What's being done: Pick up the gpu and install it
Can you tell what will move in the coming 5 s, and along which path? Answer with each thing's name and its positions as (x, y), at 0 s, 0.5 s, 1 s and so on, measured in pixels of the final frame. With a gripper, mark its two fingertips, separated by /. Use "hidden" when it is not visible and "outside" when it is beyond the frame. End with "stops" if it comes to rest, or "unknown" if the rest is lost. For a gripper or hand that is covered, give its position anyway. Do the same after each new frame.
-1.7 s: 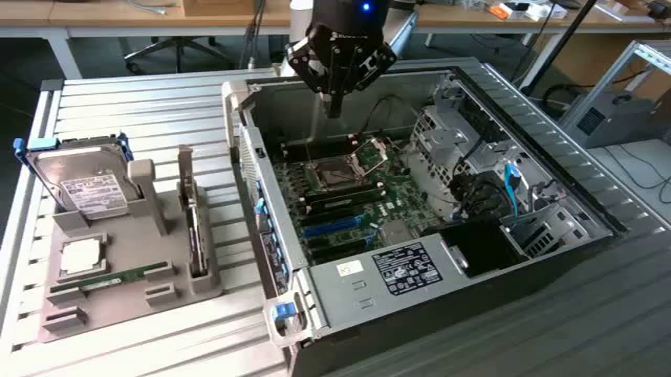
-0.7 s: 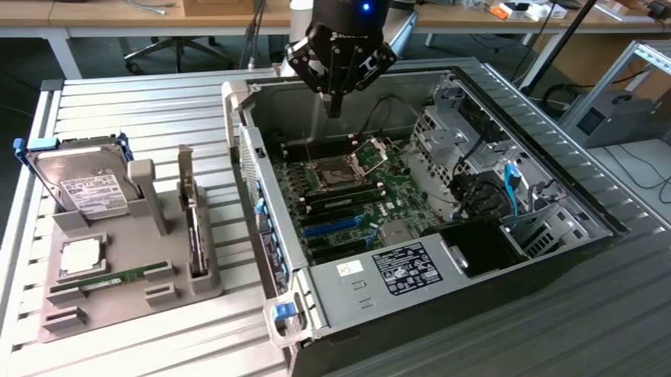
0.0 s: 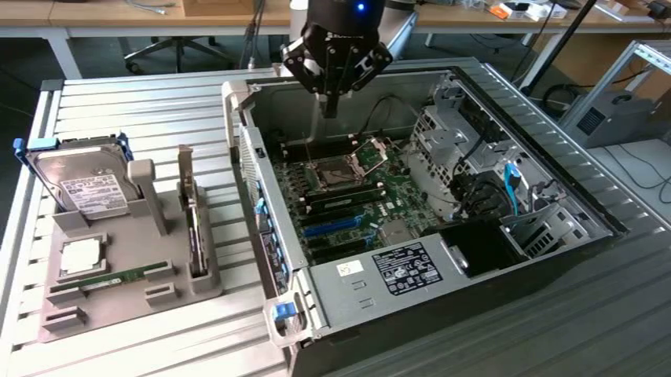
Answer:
black two-finger gripper: (327, 116)/(333, 116) (319, 118)/(325, 118) (310, 119)/(317, 119) (302, 119)/(309, 119) (294, 120)/(301, 120) (286, 121)/(293, 121) (277, 122)/(283, 122) (266, 123)/(273, 123) (255, 125)/(262, 125) (244, 126)/(252, 126) (234, 127)/(241, 127)

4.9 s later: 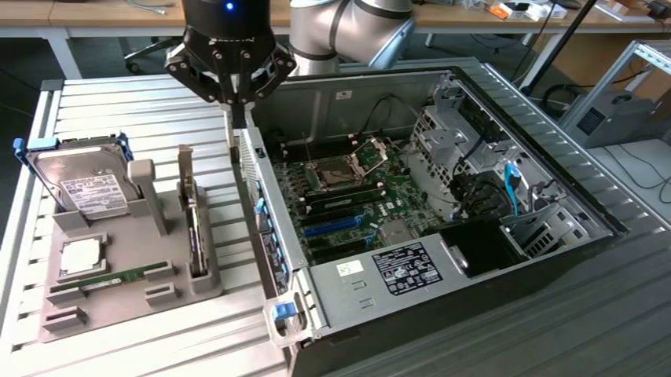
black two-finger gripper: (236, 127)/(243, 127) (226, 128)/(233, 128) (216, 129)/(224, 129) (206, 130)/(214, 130) (196, 131)/(205, 131) (188, 132)/(197, 132) (183, 133)/(191, 133) (180, 133)/(188, 133) stops

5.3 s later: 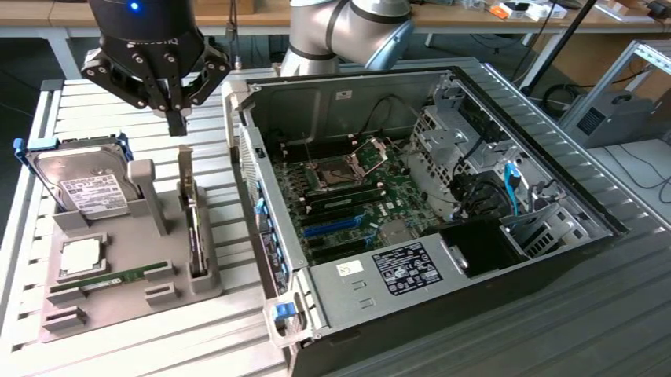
black two-finger gripper: (174, 134)/(182, 134) (174, 134)/(182, 134) (174, 135)/(182, 135) (173, 138)/(182, 137) (172, 142)/(180, 141) (171, 148)/(179, 146) (170, 150)/(178, 149) (170, 150)/(178, 149) (169, 151)/(179, 150) stops

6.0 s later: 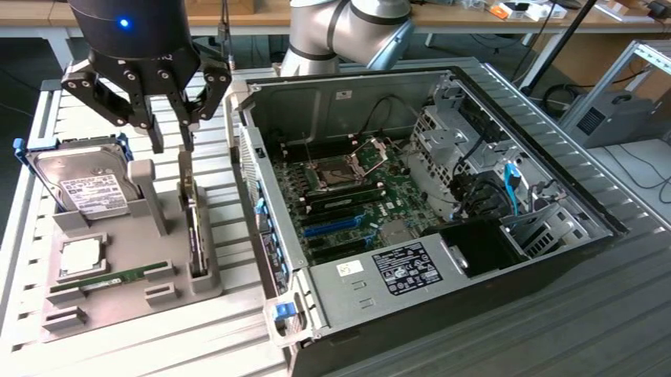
black two-finger gripper: (158, 152)/(189, 149) (160, 157)/(190, 153) (161, 161)/(191, 158) (162, 164)/(191, 160) (163, 167)/(192, 163) (165, 172)/(194, 169) (166, 174)/(194, 171) (166, 175)/(194, 172) stops

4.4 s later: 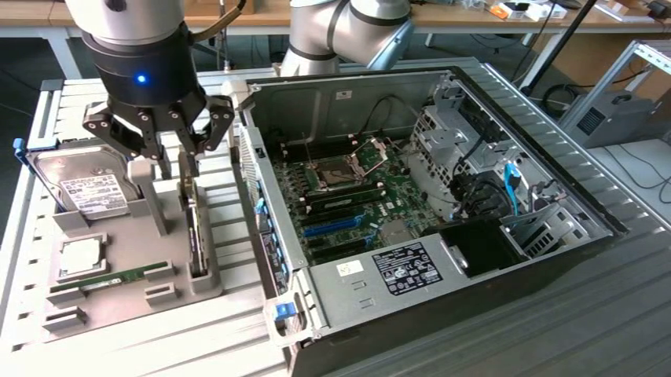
black two-finger gripper: (167, 177)/(195, 174) (167, 179)/(195, 176) (168, 180)/(196, 177) (168, 182)/(196, 179) (169, 183)/(196, 180) (169, 186)/(197, 182) (170, 190)/(198, 185) (168, 190)/(200, 185) (168, 192)/(201, 188) (168, 195)/(202, 191) (169, 200)/(203, 195)

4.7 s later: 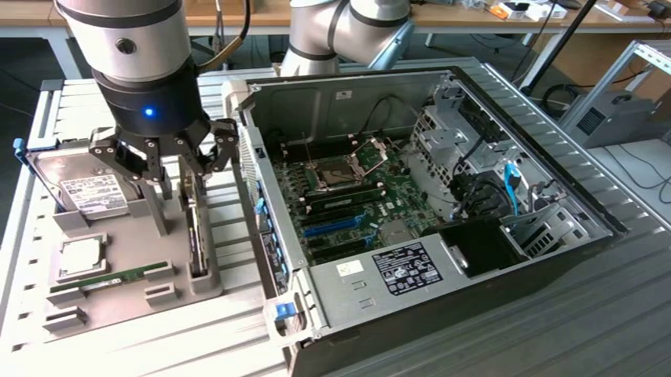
black two-finger gripper: (168, 197)/(202, 193) (169, 202)/(204, 197) (171, 207)/(205, 203) (173, 213)/(207, 208) (174, 216)/(207, 212) (175, 219)/(208, 214) (175, 220)/(209, 216) (175, 223)/(210, 219) (176, 226)/(211, 221) (176, 231)/(211, 226) (175, 236)/(211, 230)

